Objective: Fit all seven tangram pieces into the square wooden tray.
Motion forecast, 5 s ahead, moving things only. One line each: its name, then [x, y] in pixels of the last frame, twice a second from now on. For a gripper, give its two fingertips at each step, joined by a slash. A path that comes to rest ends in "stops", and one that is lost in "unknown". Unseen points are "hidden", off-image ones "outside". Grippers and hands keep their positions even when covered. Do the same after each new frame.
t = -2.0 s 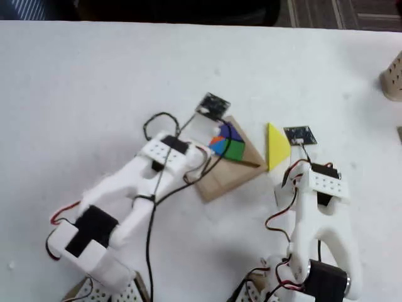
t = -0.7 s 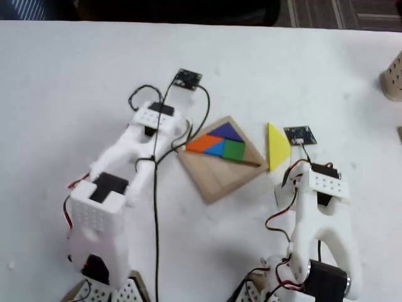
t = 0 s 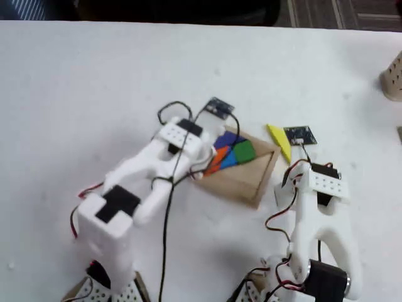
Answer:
small blue triangle: [229, 161] [234, 163] stops
orange parallelogram: [217, 160] [221, 167] stops
left gripper: [202, 143]/[208, 147] [213, 155]/[218, 159] [214, 158]/[219, 162] [199, 148]/[205, 151] [185, 138]/[192, 141] [170, 131]/[177, 133] [160, 131]/[166, 133] [163, 134]/[170, 136] stops
right gripper: [299, 191]/[307, 191] [299, 191]/[307, 191] [298, 191]/[306, 191] [297, 191]/[304, 191] [295, 191]/[303, 190] [306, 186]/[314, 186] [326, 184]/[333, 183] [323, 197]/[331, 195] [320, 202]/[328, 200] [321, 202]/[328, 202] [322, 201]/[334, 201]

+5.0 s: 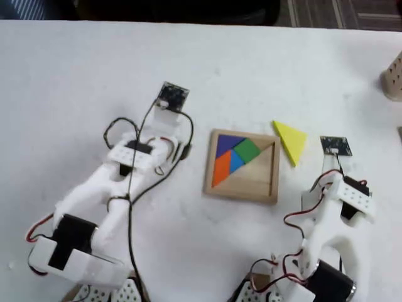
right gripper: [322, 201]/[334, 201] [318, 212]/[342, 212] [322, 213]/[343, 214] [328, 203]/[347, 204] [334, 193]/[350, 195] [340, 188]/[354, 190] [340, 189]/[356, 191] [329, 189]/[351, 192] [323, 202]/[346, 207] [323, 205]/[345, 209] [325, 205]/[343, 208]

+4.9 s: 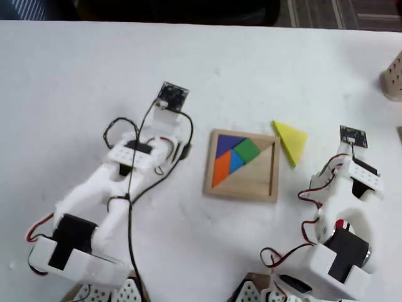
large red triangle: [332, 211] [332, 203] [332, 195] [331, 186] [331, 182] [333, 178] [335, 174] [337, 169] [339, 163] [341, 158] [338, 162]
right gripper: [325, 205]/[344, 209] [327, 203]/[342, 206] [330, 197]/[341, 199] [333, 180]/[343, 184] [330, 179]/[341, 183] [332, 176]/[343, 180] [334, 172]/[344, 176] [338, 166]/[348, 171] [346, 156]/[355, 162] [354, 148]/[363, 154] [349, 161]/[358, 166]

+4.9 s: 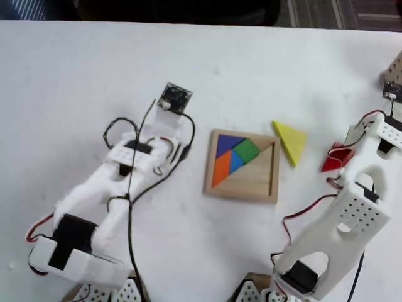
large red triangle: [340, 159] [330, 175] [323, 185] [316, 195] [317, 198] [324, 191] [332, 183] [334, 182] [334, 182] hidden hidden
right gripper: [351, 158]/[360, 164] [342, 173]/[352, 178] [331, 185]/[340, 187] [319, 198]/[328, 195] [314, 195]/[324, 191] [317, 180]/[329, 176] [325, 168]/[340, 165] [330, 174]/[347, 172] [329, 181]/[345, 180] [327, 186]/[344, 186] [328, 187]/[344, 188]

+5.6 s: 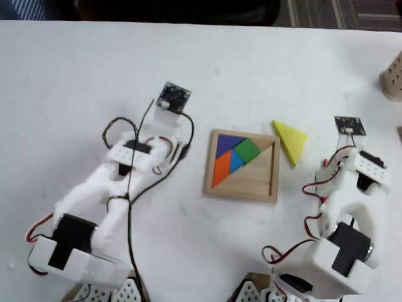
large red triangle: [332, 184] [332, 182] [332, 181] [332, 181] [332, 180] [332, 178] [339, 169] [347, 170] [356, 170] hidden hidden
right gripper: [329, 189]/[343, 190] [331, 185]/[344, 187] [334, 185]/[346, 186] [335, 184]/[347, 186] [336, 184]/[346, 186] [337, 184]/[346, 184] [342, 177]/[351, 177] [351, 176]/[359, 177] [360, 177]/[369, 178] [362, 182]/[372, 183] [359, 189]/[371, 189]

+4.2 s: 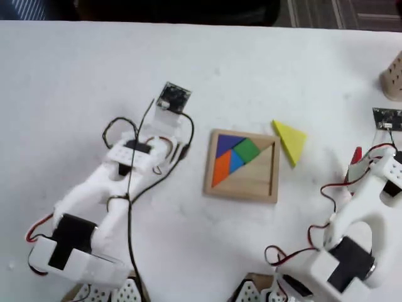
large red triangle: [359, 171] hidden hidden hidden hidden hidden hidden hidden [358, 200] [355, 198] [352, 197]
right gripper: [364, 177]/[373, 179] [361, 184]/[372, 185] [357, 191]/[370, 192] [356, 197]/[372, 197] [357, 194]/[374, 194] [356, 191]/[374, 190] [353, 194]/[370, 191] [350, 197]/[366, 195] [346, 201]/[362, 198] [342, 201]/[357, 198] [339, 199]/[354, 197]

